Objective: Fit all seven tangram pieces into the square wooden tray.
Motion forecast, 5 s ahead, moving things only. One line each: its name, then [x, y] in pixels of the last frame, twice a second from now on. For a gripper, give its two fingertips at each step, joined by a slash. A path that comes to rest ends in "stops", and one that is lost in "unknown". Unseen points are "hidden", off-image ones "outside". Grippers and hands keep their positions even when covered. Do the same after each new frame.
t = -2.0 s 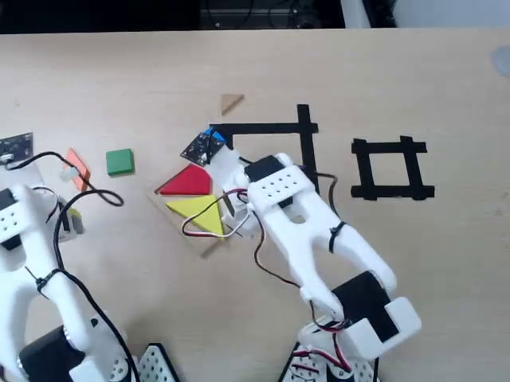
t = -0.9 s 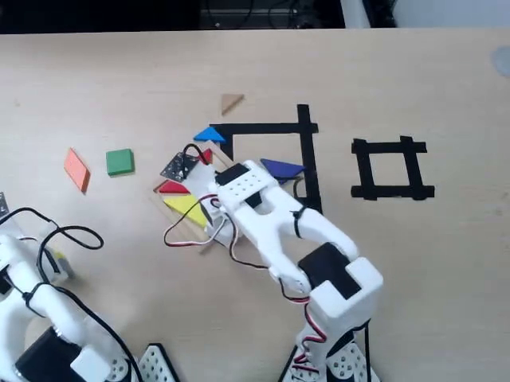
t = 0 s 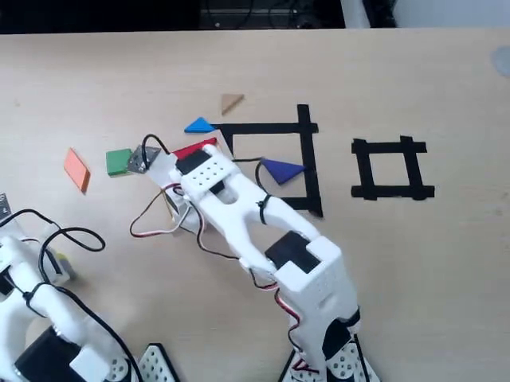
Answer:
square wooden tray: [196, 181] [194, 181] [194, 182] [192, 192] [191, 230] [200, 238] [200, 241] stops
large red triangle: [187, 159] [186, 158] [184, 160] [178, 173] [164, 225] [171, 240] stops
large yellow triangle: [174, 193] [172, 192] [172, 194] [173, 206] [185, 251] [198, 260] stops
right gripper: [185, 215]/[197, 205] [182, 212]/[194, 202] [177, 209]/[189, 200] [178, 213]/[190, 204] [202, 236]/[214, 227] [210, 221]/[222, 211] [195, 221]/[207, 211] [179, 221]/[191, 212] [199, 187]/[211, 178] [195, 180]/[209, 171] [193, 154]/[212, 144]

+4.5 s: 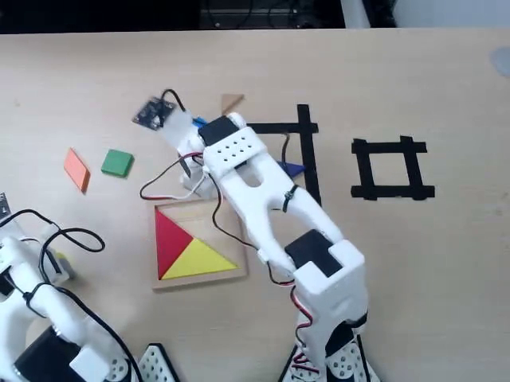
small light blue triangle: [200, 126] hidden hidden hidden hidden hidden hidden hidden [222, 167] stops
right gripper: [195, 180]/[209, 171] [193, 154]/[212, 144] [190, 129]/[215, 118] [194, 133]/[216, 122] [198, 137]/[216, 127] [197, 140]/[215, 130] [197, 143]/[214, 134] [207, 162]/[219, 154] [219, 160]/[231, 153] [229, 158]/[241, 153] [228, 160]/[241, 154]

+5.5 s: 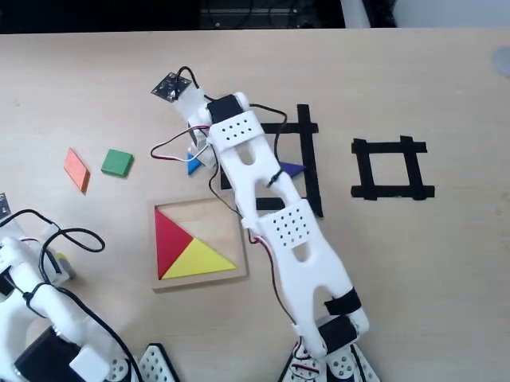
small light blue triangle: [193, 163] [193, 163] [190, 164] [179, 178] stops
left gripper: [65, 258]/[73, 276] [65, 258]/[73, 276] [65, 258]/[73, 276] [65, 258]/[73, 276] [65, 258]/[73, 276] [65, 258]/[73, 276] [74, 226]/[78, 240] [142, 190]/[137, 205] [154, 186]/[154, 203] [167, 182]/[171, 201] [179, 178]/[187, 198]
right gripper: [201, 159]/[214, 152] [200, 159]/[214, 151] [191, 154]/[208, 146] [173, 169]/[191, 159] [176, 169]/[193, 161] [174, 180]/[191, 172] [180, 175]/[195, 169] [301, 169]/[318, 162] [301, 183]/[317, 176] [300, 197]/[316, 190] [300, 211]/[315, 205]

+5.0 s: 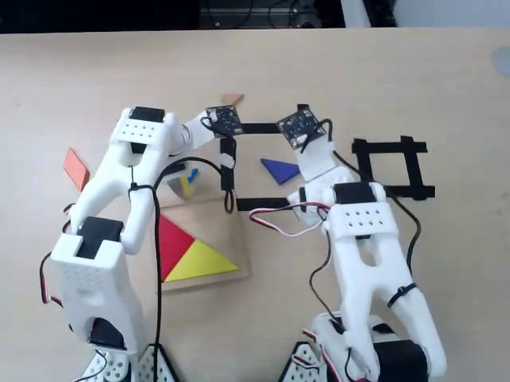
left gripper: [179, 178]/[187, 198] [179, 178]/[187, 198] [179, 178]/[188, 198] [181, 176]/[189, 193] [180, 174]/[188, 191] [181, 174]/[187, 189] [184, 174]/[185, 185] [177, 175]/[182, 192] [175, 176]/[183, 196] [178, 175]/[187, 194] [184, 168]/[185, 180]

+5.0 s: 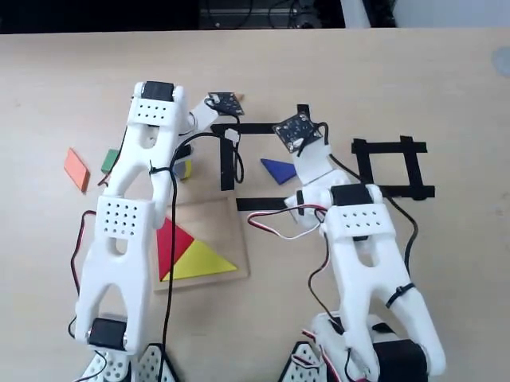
small light blue triangle: [177, 170] [177, 170] [150, 174] [139, 176] [138, 175] hidden [138, 174] [138, 174] [138, 174] hidden hidden
green square: [117, 163] [117, 163] [101, 160] [95, 158] stops
left gripper: [184, 168]/[185, 180] [185, 167]/[185, 180] [186, 166]/[183, 178] [186, 166]/[182, 177] [186, 160]/[180, 170] [171, 168]/[163, 181] [112, 215]/[108, 232] [73, 252]/[75, 270] [46, 294]/[51, 308] [37, 311]/[42, 325] [36, 316]/[41, 330]
right gripper: [297, 213]/[312, 206] [297, 213]/[312, 206] [297, 213]/[312, 206] [297, 213]/[312, 206] [287, 221]/[302, 213] [280, 228]/[296, 220] [262, 221]/[277, 212] [216, 195]/[231, 185] [160, 174]/[176, 161] [134, 178]/[152, 164] [119, 190]/[142, 172]

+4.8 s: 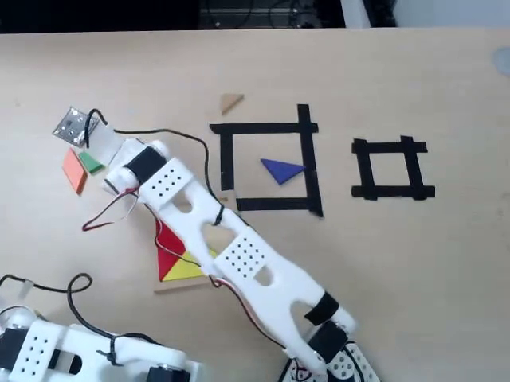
right gripper: [119, 189]/[141, 172] [120, 191]/[143, 173] [124, 193]/[145, 175] [127, 196]/[147, 178] [133, 195]/[151, 178] [139, 193]/[157, 177] [145, 191]/[162, 176] [150, 183]/[166, 170] [154, 175]/[171, 163] [159, 167]/[175, 157] [153, 177]/[169, 165]

